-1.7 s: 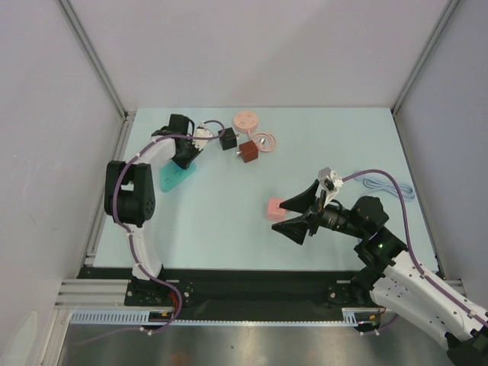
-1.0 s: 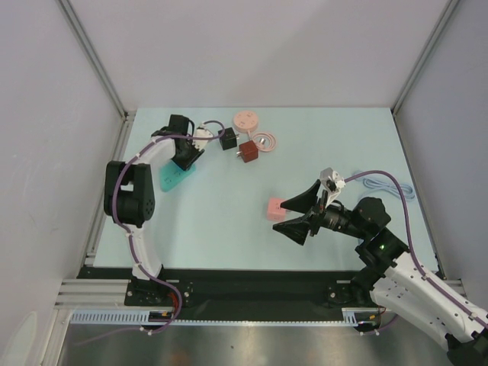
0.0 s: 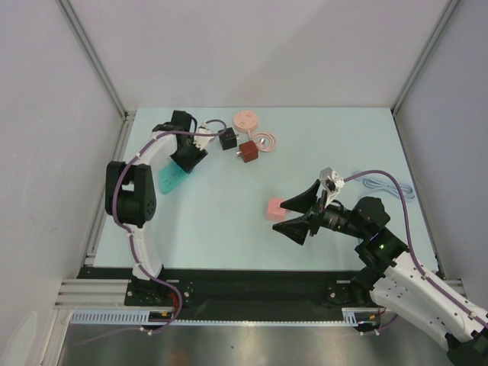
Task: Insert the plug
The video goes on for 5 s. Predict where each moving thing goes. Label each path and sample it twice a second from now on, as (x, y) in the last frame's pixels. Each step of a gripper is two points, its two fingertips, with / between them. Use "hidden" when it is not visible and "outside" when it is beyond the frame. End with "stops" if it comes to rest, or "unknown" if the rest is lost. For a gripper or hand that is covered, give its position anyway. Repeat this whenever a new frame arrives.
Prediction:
teal triangular power strip: (172, 175) (173, 174) (173, 174) (173, 174) (169, 171) (165, 168) stops
robot's left gripper: (181, 163)/(190, 172) (180, 161)/(188, 169) (183, 165)/(184, 167) (182, 165)/(184, 167) (178, 162)/(181, 164) (174, 157)/(177, 159) (172, 158)/(177, 162) (166, 157)/(184, 170) (144, 128)/(168, 138) (126, 142)/(127, 142) (145, 161)/(145, 161)

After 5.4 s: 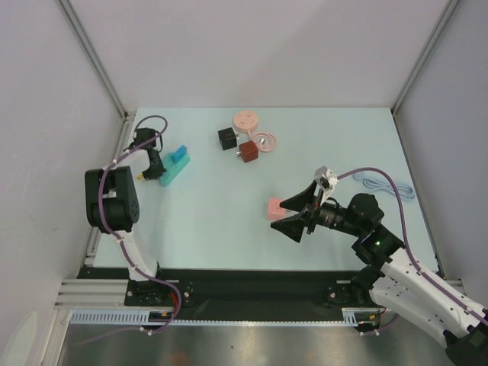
pink cube plug adapter: (277, 209) (277, 209) (277, 209) (277, 209) (277, 209) (275, 207) (272, 210) (266, 213) (261, 208) (258, 228) (255, 240)
robot's left gripper: (157, 177)/(157, 177) (174, 181)/(181, 180) (231, 185)/(250, 192) (260, 201)/(278, 212) (265, 205)/(284, 216) (266, 203)/(285, 214) (270, 201)/(285, 208) (262, 204)/(273, 215) (256, 196)/(259, 214) (255, 220)/(246, 242) (256, 227)/(242, 248)
robot's right gripper: (271, 222)/(280, 203) (274, 198)/(292, 192) (292, 207)/(316, 208) (305, 208)/(328, 208) (305, 208)/(327, 206) (304, 211)/(326, 209) (302, 213)/(323, 210) (294, 202)/(316, 198) (274, 186)/(282, 170) (288, 202)/(286, 193) (281, 230)/(272, 218)

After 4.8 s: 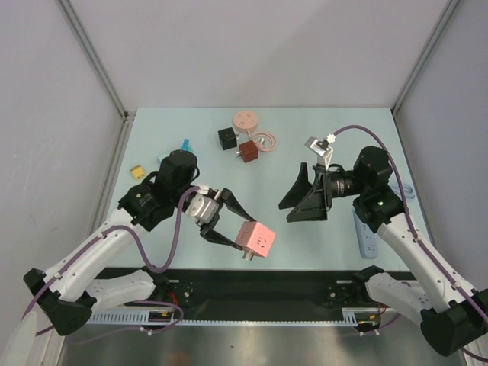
teal triangular power strip: (177, 163) (177, 163) (177, 163) (177, 163) (177, 163) (177, 163) (177, 163) (177, 164) (183, 171) (198, 182) (205, 188)
small blue plug: (185, 148) (185, 148) (185, 148) (185, 148) (185, 148) (185, 148) (185, 148) (184, 148) (187, 154) (204, 164) (212, 171)
pink cube plug adapter: (255, 239) (254, 242) (254, 241) (257, 235) (261, 207) (265, 178) (272, 178) (275, 178) (278, 179) (274, 183) (247, 180)
robot's left gripper: (256, 226)/(243, 248) (256, 227)/(242, 249) (258, 227)/(244, 248) (262, 220)/(241, 253) (249, 176)/(250, 208) (149, 146)/(167, 133) (145, 157)/(154, 148) (166, 149)/(166, 149) (174, 161)/(174, 161) (194, 167)/(194, 167) (191, 154)/(192, 153)
robot's right gripper: (287, 218)/(279, 206) (274, 241)/(263, 230) (266, 248)/(254, 240) (265, 249)/(255, 244) (271, 187)/(272, 186) (266, 179)/(276, 180) (272, 182)/(283, 183) (274, 180)/(285, 181) (278, 180)/(290, 181) (278, 184)/(290, 183) (246, 186)/(256, 174)

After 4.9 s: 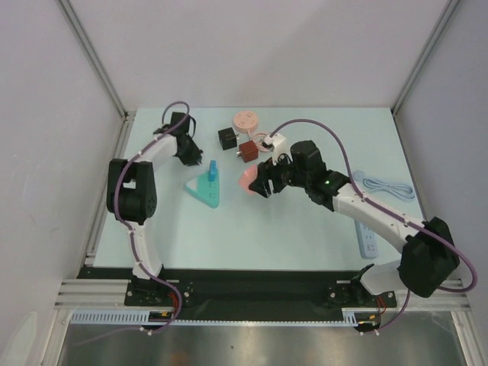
pink cube plug adapter: (250, 180) (225, 184) (213, 187) (214, 191) (213, 189) (210, 186) stops
robot's left gripper: (198, 163)/(199, 162) (173, 185)/(178, 181) (179, 181)/(183, 177) (181, 183)/(186, 179) (181, 183)/(185, 179) (181, 183)/(185, 179) (180, 183)/(185, 180) (179, 186)/(183, 183) (169, 185)/(178, 178) (171, 171)/(178, 167) (215, 167)/(215, 167)
robot's right gripper: (251, 186)/(262, 176) (227, 191)/(229, 176) (216, 196)/(216, 182) (217, 198)/(217, 183) (217, 197)/(218, 183) (213, 195)/(215, 181) (209, 192)/(211, 178) (207, 191)/(210, 177) (212, 193)/(215, 179) (217, 200)/(223, 179) (243, 206)/(252, 185)

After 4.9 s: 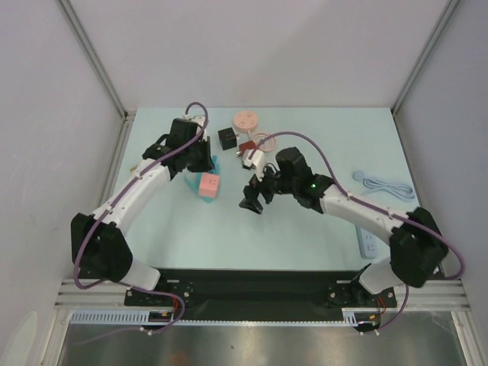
small yellow plug: (137, 172) (137, 172) (137, 172) (137, 172) hidden (139, 172) (139, 173) (140, 173) (188, 150) (229, 150) (225, 150)
robot's left gripper: (213, 166)/(213, 166) (212, 179)/(212, 179) (214, 176)/(214, 176) (210, 181)/(211, 181) (148, 157)/(171, 145) (133, 173)/(150, 163) (130, 181)/(146, 171) (136, 178)/(144, 172) (163, 130)/(171, 122) (231, 157)/(235, 150) (227, 157)/(229, 149)
robot's right gripper: (240, 204)/(249, 183) (255, 197)/(266, 176) (256, 197)/(267, 176) (257, 199)/(268, 178) (261, 191)/(281, 175) (264, 191)/(284, 178) (267, 190)/(286, 177) (268, 188)/(288, 178) (256, 170)/(274, 165) (225, 171)/(241, 161) (220, 164)/(231, 159)

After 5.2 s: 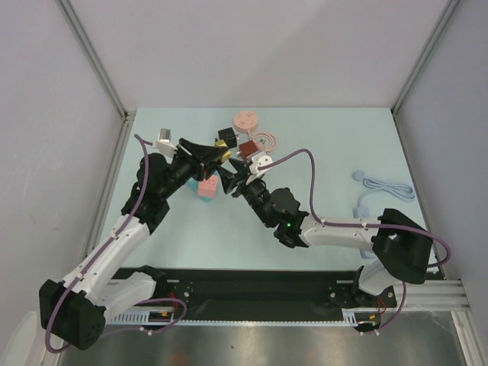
small yellow plug: (223, 150) (227, 154) (228, 155) (231, 154) (313, 141) (363, 191) (379, 210) (368, 213) (336, 198) (318, 189) (317, 191)
light blue power strip: (366, 233) (366, 233) (366, 233) (366, 233) (366, 233) (366, 233) (366, 233) (356, 228) (316, 208) stops
robot's left gripper: (226, 157)/(228, 149) (230, 161)/(231, 153) (231, 163)/(233, 155) (232, 169)/(235, 155) (234, 182)/(248, 171) (229, 187)/(252, 190) (220, 197)/(243, 204) (219, 197)/(242, 203) (216, 194)/(239, 200) (206, 187)/(230, 191) (203, 189)/(227, 193)
robot's right gripper: (218, 164)/(230, 158) (216, 162)/(235, 152) (220, 158)/(233, 151) (223, 156)/(231, 152) (305, 143)/(313, 143) (371, 191)/(379, 194) (377, 212)/(385, 215) (362, 214)/(370, 216) (329, 198)/(336, 200) (308, 190)/(315, 193) (314, 190)/(320, 195)

